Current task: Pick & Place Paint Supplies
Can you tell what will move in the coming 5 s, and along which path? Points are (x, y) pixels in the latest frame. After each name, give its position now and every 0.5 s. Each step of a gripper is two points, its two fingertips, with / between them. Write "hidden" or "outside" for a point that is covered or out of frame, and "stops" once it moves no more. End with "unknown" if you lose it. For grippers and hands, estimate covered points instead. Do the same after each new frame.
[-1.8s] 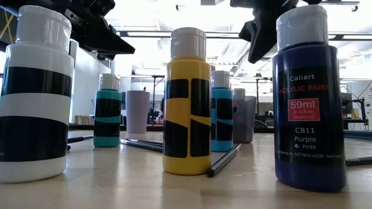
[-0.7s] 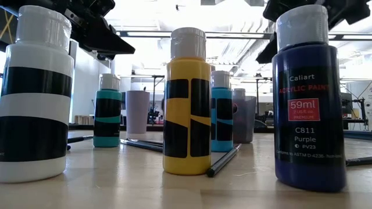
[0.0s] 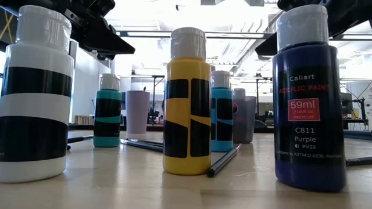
robot's right gripper: (255, 51)/(255, 51) (260, 48)/(260, 48) (259, 56)/(259, 56) (247, 78)/(247, 79) (243, 91)/(243, 91) (243, 90)/(243, 90) (243, 90)/(243, 90) (242, 91)/(242, 91) (240, 92)/(241, 92) (239, 95)/(239, 95) (239, 98)/(239, 98)

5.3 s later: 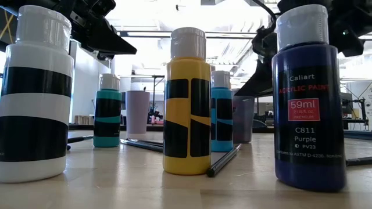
robot's left gripper: (136, 51)/(136, 51) (136, 51)/(136, 51) (136, 51)/(136, 51) (136, 51)/(136, 51) (136, 51)/(136, 51) (136, 53)/(136, 53) (135, 54)/(135, 54) (135, 54)/(135, 54) (135, 55)/(135, 55) (143, 38)/(143, 38) (143, 36)/(143, 36)
robot's right gripper: (236, 103)/(236, 103) (234, 105)/(234, 105) (235, 105)/(235, 105) (232, 103)/(232, 103) (228, 100)/(228, 100) (236, 72)/(236, 72) (244, 34)/(244, 34) (277, 17)/(277, 17) (300, 6)/(300, 6) (292, 23)/(292, 23) (292, 21)/(292, 21)

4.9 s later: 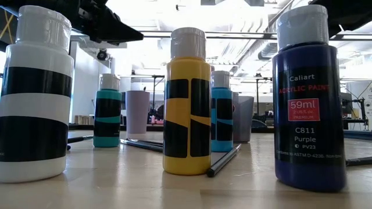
robot's left gripper: (143, 36)/(143, 36) (143, 37)/(143, 37) (143, 37)/(143, 37) (143, 37)/(143, 37) (141, 41)/(141, 41) stops
robot's right gripper: (292, 21)/(292, 21) (292, 23)/(292, 23) (288, 25)/(288, 25) (295, 12)/(278, 25) (305, 44)/(278, 62) (325, 53)/(287, 75) (322, 42)/(284, 67) (319, 63)/(278, 85) (309, 57)/(270, 79) (297, 63)/(276, 75) (293, 50)/(275, 61)

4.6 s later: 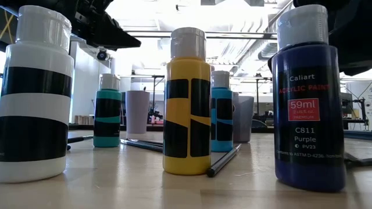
dark green paint bottle: hidden hidden (255, 39) (236, 55) (231, 81) (237, 95) (239, 103) (238, 111) (238, 114) stops
robot's right gripper: (296, 63)/(278, 74) (286, 46)/(270, 57) (256, 14)/(249, 23) (230, 35)/(229, 40) (222, 62)/(222, 65) (229, 74)/(229, 77) (231, 90)/(232, 93) (226, 98)/(227, 100) (226, 98)/(227, 100) (230, 94)/(229, 97) (232, 78)/(231, 81)

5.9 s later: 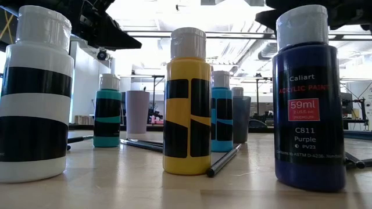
robot's left gripper: (141, 45)/(141, 45) (141, 45)/(141, 45) (141, 45)/(141, 45) (141, 45)/(141, 45) (141, 45)/(141, 45) (141, 45)/(141, 45) (141, 45)/(141, 45) (141, 45)/(141, 45) (142, 44)/(142, 44) outside outside
robot's right gripper: (265, 2)/(254, 16) outside/(268, 5) outside/(269, 4) outside/(270, 4) (275, 23)/(266, 31) (271, 29)/(266, 33) (271, 29)/(266, 33) (269, 21)/(264, 26) (270, 20)/(265, 25) outside/(265, 7) (264, 6)/(260, 12)

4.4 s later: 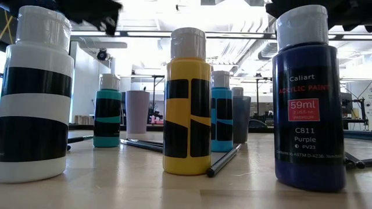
robot's left gripper: (120, 3)/(120, 3) outside outside outside (29, 42)/outside (53, 58)/(13, 45) (48, 86)/(7, 79) (52, 88)/(13, 81) stops
robot's right gripper: outside/(265, 7) (264, 6)/(260, 13) (265, 7)/(261, 13) (264, 7)/(261, 13) (257, 16)/(255, 21) (257, 16)/(255, 22) (258, 17)/(255, 23) (258, 20)/(256, 26) stops

